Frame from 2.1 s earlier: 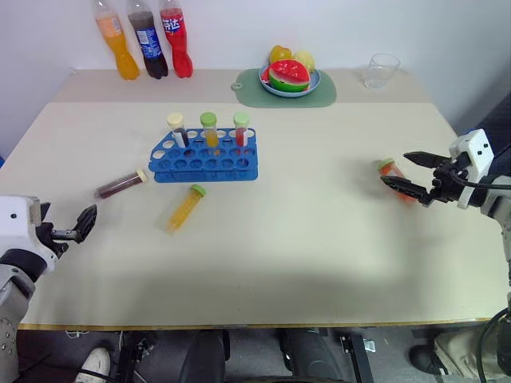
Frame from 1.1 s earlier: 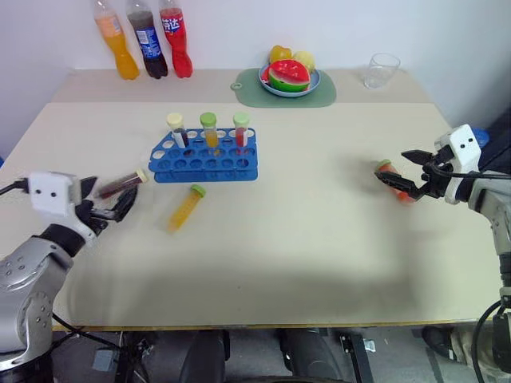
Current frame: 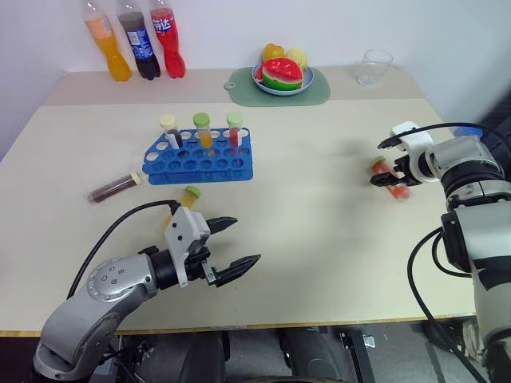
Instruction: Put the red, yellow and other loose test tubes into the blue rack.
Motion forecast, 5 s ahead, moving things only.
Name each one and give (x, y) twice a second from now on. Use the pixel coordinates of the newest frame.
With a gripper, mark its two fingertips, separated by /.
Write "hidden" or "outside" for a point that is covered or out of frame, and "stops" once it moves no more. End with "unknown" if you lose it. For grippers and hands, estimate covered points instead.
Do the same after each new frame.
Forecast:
red test tube with light green cap: (391, 179) (329, 151) (252, 117) (230, 122) (223, 132) (219, 138) (221, 139) stops
left gripper: (237, 219)/(261, 255) (184, 196)/(215, 220) (115, 166)/(155, 176) (126, 177)/(165, 186) (149, 192)/(184, 204) (163, 202)/(195, 215) stops
right gripper: (370, 181)/(394, 168) (316, 148)/(332, 140) (244, 113)/(259, 106) (222, 114)/(237, 109) (215, 125)/(230, 119) (210, 132)/(224, 125) (212, 133)/(225, 126) (213, 134)/(226, 127) (215, 141)/(236, 130) (214, 143)/(243, 126) (212, 149)/(238, 130)

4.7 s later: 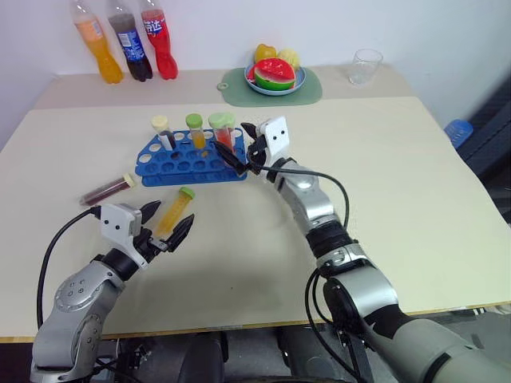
red test tube with light green cap: (224, 140) (223, 140) (224, 139) (226, 140) (229, 149) (232, 154) (235, 154) (235, 154) (246, 154) stops
yellow test tube with green cap: (174, 212) (173, 212) (174, 212) (174, 212) (174, 212) (176, 211) (180, 210) (175, 212) (176, 155) (200, 127) (218, 135)
dark brown test tube with cream cap: (108, 190) (107, 190) (107, 189) (107, 189) (107, 190) (110, 188) (114, 186) (114, 186) (126, 180) stops
left gripper: (161, 200)/(194, 214) (163, 202)/(196, 215) (164, 203)/(197, 216) (165, 203)/(198, 218) (164, 201)/(197, 215) (161, 195)/(191, 206) (167, 194)/(193, 205) (171, 200)/(191, 209) (169, 144)/(186, 145) (190, 112)/(208, 112) (209, 122)/(227, 122)
right gripper: (213, 141)/(241, 123) (212, 154)/(236, 135) (215, 149)/(235, 135) (218, 147)/(235, 137) (217, 153)/(236, 138) (232, 162)/(253, 136) (261, 194)/(270, 156) (262, 216)/(267, 176) (257, 212)/(267, 175) (258, 209)/(273, 177) (263, 210)/(280, 180)

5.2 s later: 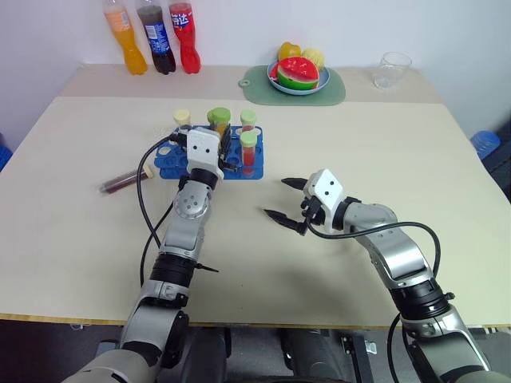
yellow test tube with green cap: (221, 136) (217, 143) (213, 152) (211, 155) (208, 154) (208, 154) (211, 154) stops
dark brown test tube with cream cap: (126, 180) (126, 180) (125, 180) (123, 181) (120, 182) (104, 165) (133, 117) (171, 128) (180, 140) (179, 147) (180, 155)
left gripper: (212, 125)/(230, 125) (208, 131)/(225, 131) (159, 105)/(196, 107) (118, 129)/(151, 145) (107, 169)/(127, 186) (96, 164)/(107, 173) (126, 125)/(142, 124) (164, 129)/(181, 127) (171, 145)/(189, 144) (168, 150)/(190, 149) (147, 166)/(177, 169)
right gripper: (263, 210)/(281, 180) (263, 210)/(281, 180) (262, 209)/(280, 178) (263, 201)/(279, 168) (262, 201)/(278, 168) (258, 209)/(274, 175) (254, 213)/(269, 179) (254, 214)/(270, 181) (256, 215)/(273, 183) (258, 216)/(274, 184) (287, 207)/(305, 177)

